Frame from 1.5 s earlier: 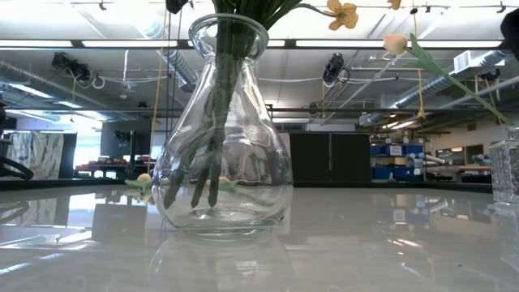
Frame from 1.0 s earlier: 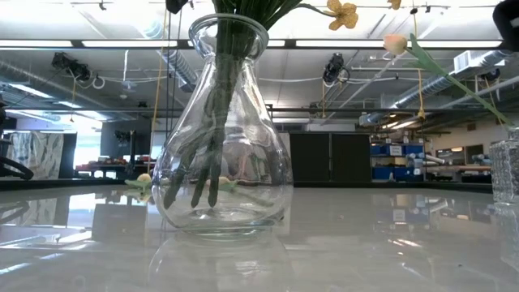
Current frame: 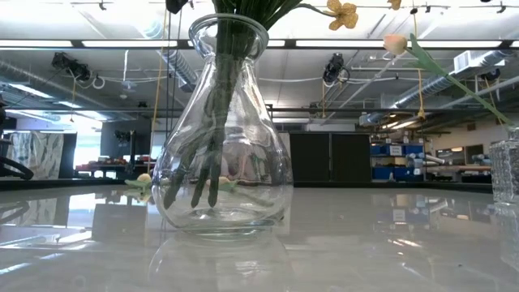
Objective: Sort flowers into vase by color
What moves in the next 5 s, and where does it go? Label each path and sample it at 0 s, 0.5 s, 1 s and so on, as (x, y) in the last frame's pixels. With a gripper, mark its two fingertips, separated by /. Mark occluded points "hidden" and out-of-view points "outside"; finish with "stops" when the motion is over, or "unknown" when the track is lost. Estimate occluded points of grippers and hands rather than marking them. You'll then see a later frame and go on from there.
robot's left gripper: outside outside outside outside (198, 22)/(199, 4) (197, 80)/(208, 70) (163, 116)/(180, 118) (143, 143)/(163, 146) (134, 179)/(156, 180) (133, 187)/(155, 187) (133, 187)/(154, 187)

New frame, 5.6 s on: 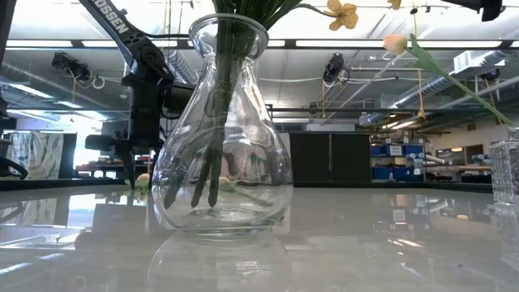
peach tulip with green stem: (141, 182) (141, 182) (141, 182) (141, 182) (145, 179) (153, 174) (160, 169) (196, 125) (239, 72) (278, 28) (299, 25)
robot's left gripper: (136, 189)/(150, 189) (134, 193)/(147, 193) (134, 194)/(147, 194) (138, 194)/(143, 194) (144, 190)/(147, 190) (150, 188)/(152, 188) (172, 173)/(173, 173) (211, 137)/(211, 137) (248, 84)/(248, 84) (278, 34)/(278, 34) outside

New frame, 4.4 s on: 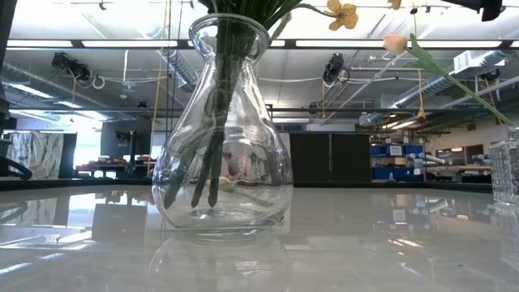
peach tulip with green stem: (274, 29) (295, 25) (316, 22) (351, 19) (406, 19) (442, 28) (458, 38) (472, 46) (477, 50) (475, 50) hidden
robot's left gripper: (271, 44)/(271, 44) outside outside outside outside outside outside outside outside outside outside

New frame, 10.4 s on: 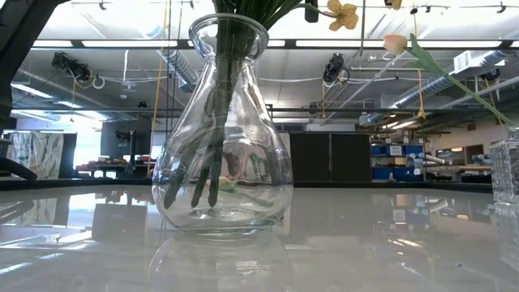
peach tulip with green stem: (362, 25) (364, 23) (367, 18) (384, 20) (384, 18) (397, 15) (433, 16) (492, 21) (506, 27) (507, 32) (508, 36)
robot's left gripper: outside outside (353, 21)/(357, 11) (276, 81)/(275, 71) (272, 44)/(272, 34) (260, 40)/(259, 26) (261, 36)/(261, 20) stops

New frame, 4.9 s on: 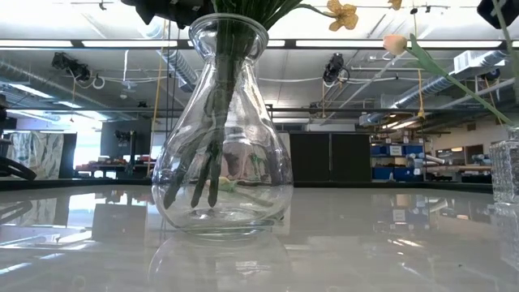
robot's right gripper: outside outside outside outside outside (498, 7)/(495, 11) (496, 9)/(493, 13) (501, 19)/(498, 23) (502, 9)/(499, 14) (503, 8)/(495, 19) (508, 3)/(496, 19)

